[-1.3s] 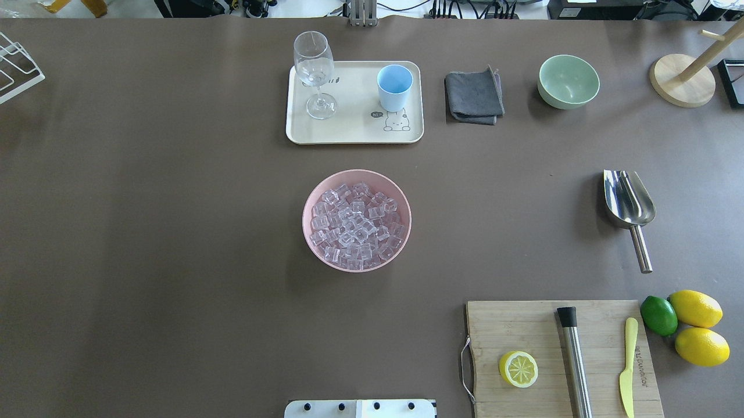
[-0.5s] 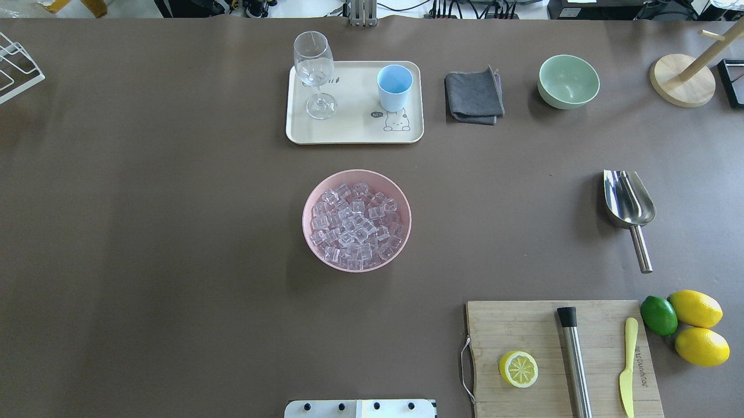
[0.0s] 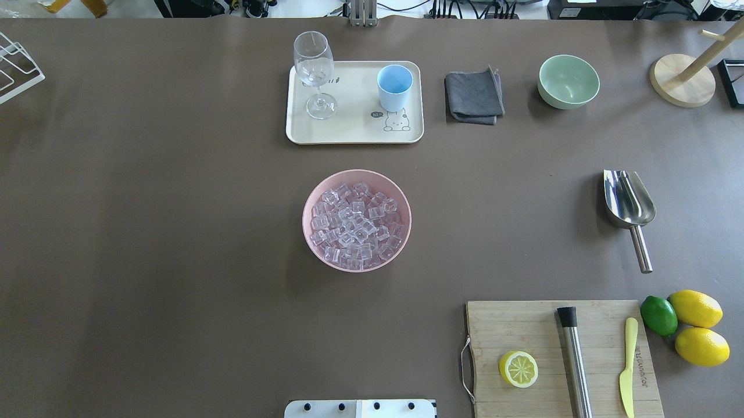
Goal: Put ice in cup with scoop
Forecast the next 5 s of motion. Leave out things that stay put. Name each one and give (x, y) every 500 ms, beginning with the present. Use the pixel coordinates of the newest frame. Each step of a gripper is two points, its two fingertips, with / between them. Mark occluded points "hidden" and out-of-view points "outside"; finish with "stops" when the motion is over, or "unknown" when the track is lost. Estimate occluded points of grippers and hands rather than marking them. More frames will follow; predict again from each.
metal scoop: (630, 212) (630, 212) (630, 212) (630, 212) (630, 212) (630, 212) (630, 212) (630, 212) (632, 214) (632, 209) (622, 188)
robot's left gripper: outside outside outside (23, 168)/(47, 191) (69, 183)/(87, 211) (93, 178)/(109, 209) (134, 184)/(144, 220) (175, 203)/(177, 244) (215, 234)/(208, 279) (229, 228)/(222, 274) (246, 207)/(243, 250)
robot's right gripper: outside outside (725, 195)/outside (681, 215)/(726, 217) (653, 226)/(696, 230) (638, 239)/(682, 241) (623, 248)/(666, 249) (613, 251)/(653, 252) (630, 259)/(641, 259) (634, 260)/(644, 261) (629, 241)/(639, 240)

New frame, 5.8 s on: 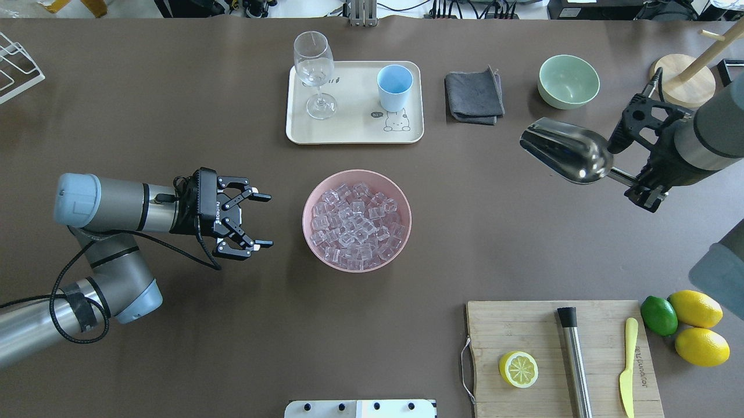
metal scoop: (580, 157) (536, 168) (509, 172) (471, 182) (444, 196) (427, 206) (411, 210) (401, 211) (393, 209) (386, 206) (380, 206)
pink bowl of ice: (357, 221) (357, 221) (357, 221) (357, 221) (357, 221) (357, 221) (357, 221) (357, 219) (357, 212) (358, 205) (357, 202)
small cluster of clear ice cubes: (344, 216) (344, 216) (344, 216) (344, 216) (344, 216) (344, 216) hidden hidden hidden (337, 199) (336, 198)
robot's left gripper: (270, 202)/(270, 243) (280, 200)/(282, 241) (297, 206)/(299, 246) (305, 213)/(306, 253) (308, 216)/(309, 256) (312, 219)/(313, 260) (312, 219)/(313, 260) (312, 219)/(313, 260) (312, 220)/(313, 261) (312, 219)/(313, 260) (304, 211)/(306, 250)
robot's right gripper: (628, 196)/(633, 186) (600, 188)/(601, 177) (580, 178)/(579, 166) (526, 183)/(525, 171) (498, 206)/(498, 195) (484, 219)/(484, 208) (468, 220)/(468, 209) (455, 220)/(456, 210) (436, 217)/(438, 207) (426, 221)/(429, 211) (429, 224)/(433, 214)

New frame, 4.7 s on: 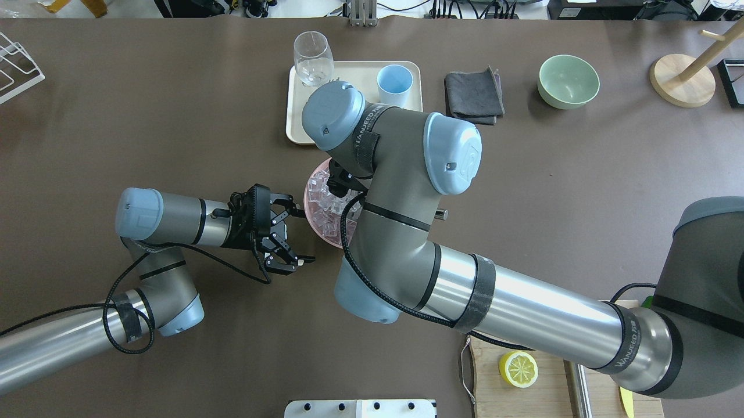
metal scoop: (382, 206) (378, 206) (372, 211) (370, 211) (374, 202) (381, 192) (407, 183) (428, 168) (433, 138) (439, 109) (435, 99)
small cluster of clear ice cubes: (337, 199) (335, 198) (332, 196) (333, 195) (342, 184) (356, 176) (399, 180) (430, 183) hidden hidden hidden
robot's left gripper: (310, 218)/(312, 259) (300, 201)/(302, 240) (308, 183)/(309, 221) (312, 182)/(312, 221) (312, 183)/(312, 221) (312, 185)/(311, 224) (308, 183)/(306, 222) (294, 181)/(292, 221) (273, 178)/(273, 219) (254, 171)/(260, 213) (227, 164)/(240, 207)
robot's right gripper: (427, 222)/(430, 212) (430, 225)/(434, 215) (423, 232)/(427, 222) (423, 235)/(427, 225) (427, 237)/(431, 228) (420, 233)/(426, 224) (434, 224)/(441, 216) (472, 225)/(480, 219) (487, 194)/(495, 188) (470, 150)/(479, 145) (462, 130)/(470, 124)

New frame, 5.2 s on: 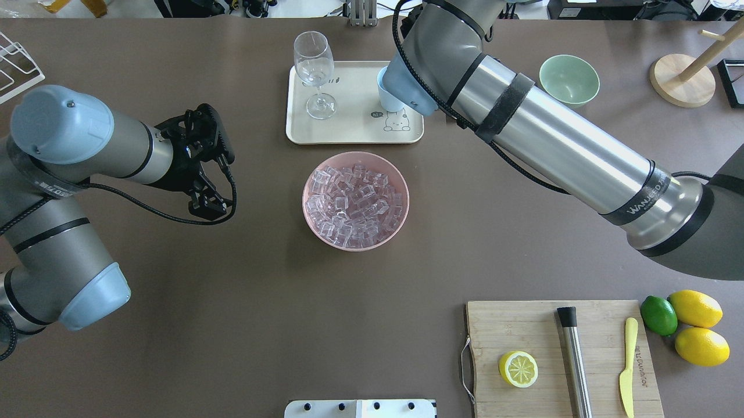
metal scoop: (432, 95) (430, 94) (426, 89) (424, 86) (432, 80) (476, 68) (555, 98) (645, 152) (652, 175) (635, 184) (619, 195)
robot's left gripper: (213, 162)/(228, 204) (192, 152)/(210, 194) (153, 148)/(174, 186) (41, 124)/(74, 156) outside outside outside outside outside outside outside
robot's right gripper: (462, 128)/(471, 123) (463, 130)/(473, 124) (455, 122)/(464, 117) (453, 118)/(462, 113) (457, 112)/(466, 106) (505, 100)/(514, 95) (590, 148)/(602, 142) (668, 214)/(681, 212) (665, 230)/(677, 229) (642, 230)/(653, 230) (625, 241)/(636, 241)

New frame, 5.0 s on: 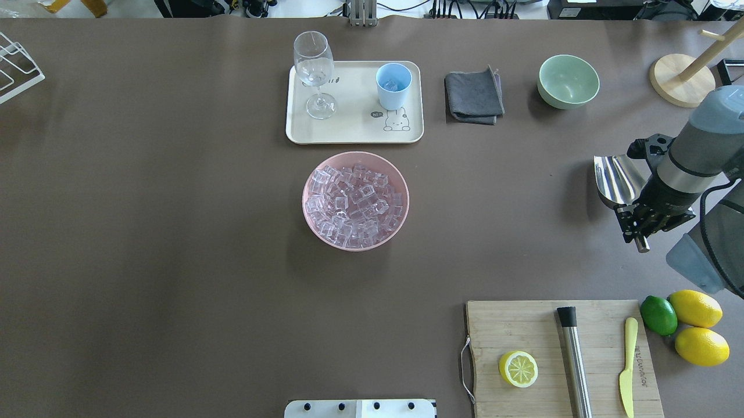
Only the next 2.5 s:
robot's right gripper: (626, 240)/(636, 240) (619, 246)/(630, 246) (605, 241)/(642, 242) (622, 197)/(667, 199) (740, 147)/outside outside

